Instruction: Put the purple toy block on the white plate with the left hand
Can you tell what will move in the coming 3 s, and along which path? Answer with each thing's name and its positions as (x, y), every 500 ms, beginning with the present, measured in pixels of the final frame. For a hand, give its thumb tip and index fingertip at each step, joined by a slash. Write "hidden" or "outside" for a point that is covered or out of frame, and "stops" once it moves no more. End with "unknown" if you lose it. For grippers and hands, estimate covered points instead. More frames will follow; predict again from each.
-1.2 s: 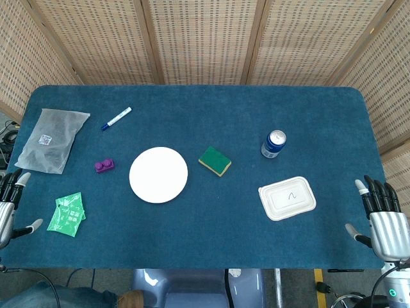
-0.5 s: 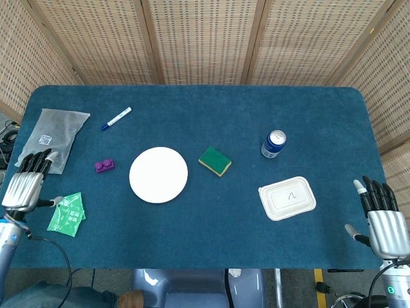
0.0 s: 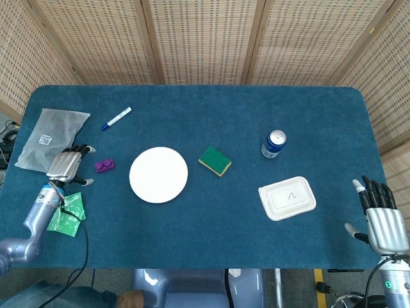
purple toy block: (104, 166) (105, 166) (105, 165) (114, 163) (135, 166) (151, 170) (153, 174)
left robot hand: (92, 181)/(95, 151) (104, 172)/(106, 154) (110, 170)/(110, 158) (118, 168)/(120, 157) (138, 174)/(142, 160) (153, 180)/(158, 164) (153, 184)/(161, 149)
right robot hand: (347, 225)/(354, 181) (347, 224)/(355, 181) (348, 224)/(357, 181) (350, 224)/(358, 181) (351, 224)/(360, 181) (354, 223)/(364, 181) (355, 223)/(367, 180)

